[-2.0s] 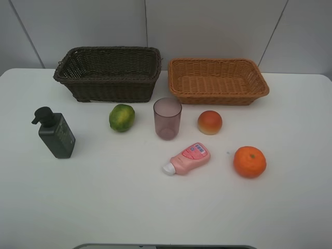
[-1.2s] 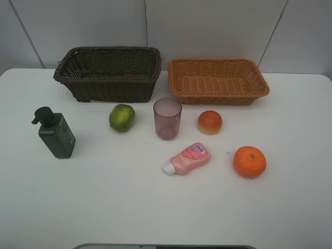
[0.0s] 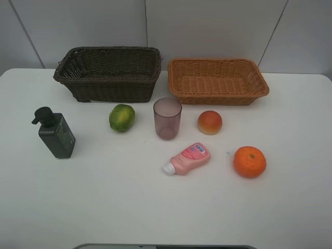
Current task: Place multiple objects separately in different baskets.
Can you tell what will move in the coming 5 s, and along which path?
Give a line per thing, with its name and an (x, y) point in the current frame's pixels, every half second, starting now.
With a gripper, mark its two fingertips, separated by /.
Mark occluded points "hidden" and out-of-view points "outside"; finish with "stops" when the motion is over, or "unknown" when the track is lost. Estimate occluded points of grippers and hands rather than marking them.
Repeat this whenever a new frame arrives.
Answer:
orange: (250, 162) (250, 162) (250, 162) (250, 162) (250, 162) (250, 162) (250, 162) (250, 162) (251, 162) (252, 138) (249, 96)
right gripper: outside (319, 118)/(330, 115) (247, 144)/(289, 132) (237, 161)/(275, 149) (234, 159)/(274, 156) (231, 159)/(271, 162) (230, 163)/(269, 167) (232, 165)/(267, 168) (233, 165)/(268, 167) (234, 143)/(270, 143) (230, 102)/(266, 97)

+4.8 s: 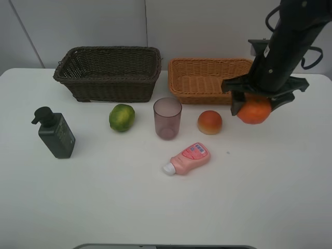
orange: (254, 108) (239, 69) (216, 65) (211, 80) (209, 81) (207, 79) stops
right gripper: (234, 115)/(271, 110) (222, 75)/(255, 68) (202, 69)/(229, 65) (198, 83)/(223, 79) (195, 83)/(223, 78) (204, 79)/(236, 77) (204, 99)/(240, 99) (197, 116)/(232, 116) (196, 114)/(230, 115) (193, 121)/(227, 123) (192, 126)/(223, 128)

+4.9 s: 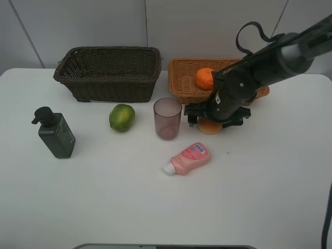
red-yellow peach: (210, 122) (210, 123) (212, 124) (222, 117) (237, 93) (240, 74) (236, 75) (230, 84) (229, 87) stops
right gripper: (191, 126)/(224, 128) (195, 127)/(223, 127) (199, 128)/(224, 127) (209, 121)/(235, 118) (223, 99)/(251, 93) (228, 80)/(254, 75) (224, 80)/(248, 76) (218, 85)/(244, 81) (218, 79)/(248, 77) (210, 75)/(243, 72) (188, 72)/(225, 66)

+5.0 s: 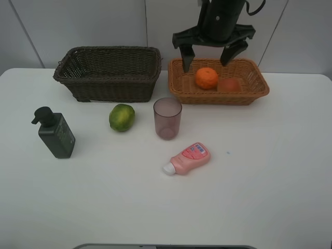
right gripper: (186, 72)/(224, 65) (158, 85)/(197, 73) (139, 96)/(178, 78) (150, 117)/(176, 97) (175, 144)/(182, 120) (199, 166)/(197, 133) (207, 175)/(193, 142) (208, 179)/(188, 146) (205, 178)/(187, 150) (201, 176)/(187, 154) (198, 174)/(187, 157)

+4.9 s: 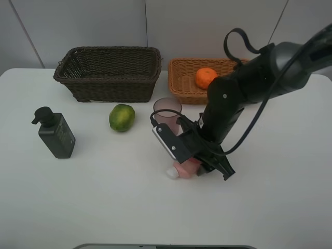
pink bottle with white cap: (190, 164) (191, 164) (191, 163) (189, 150) (178, 120) (158, 87) (138, 53) (127, 41) (126, 58) (125, 73) (123, 74)
right gripper: (198, 174)/(187, 157) (198, 174)/(188, 157) (199, 174)/(188, 157) (196, 164)/(189, 143) (181, 137)/(183, 114) (158, 102)/(165, 86) (134, 66)/(147, 59) (121, 50)/(138, 48) (119, 57)/(143, 58) (118, 63)/(148, 67) (134, 51)/(165, 51)

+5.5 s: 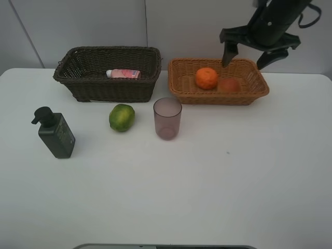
right gripper: (225, 66)/(259, 69) (301, 58)/(331, 61) outside outside outside outside outside outside outside outside outside

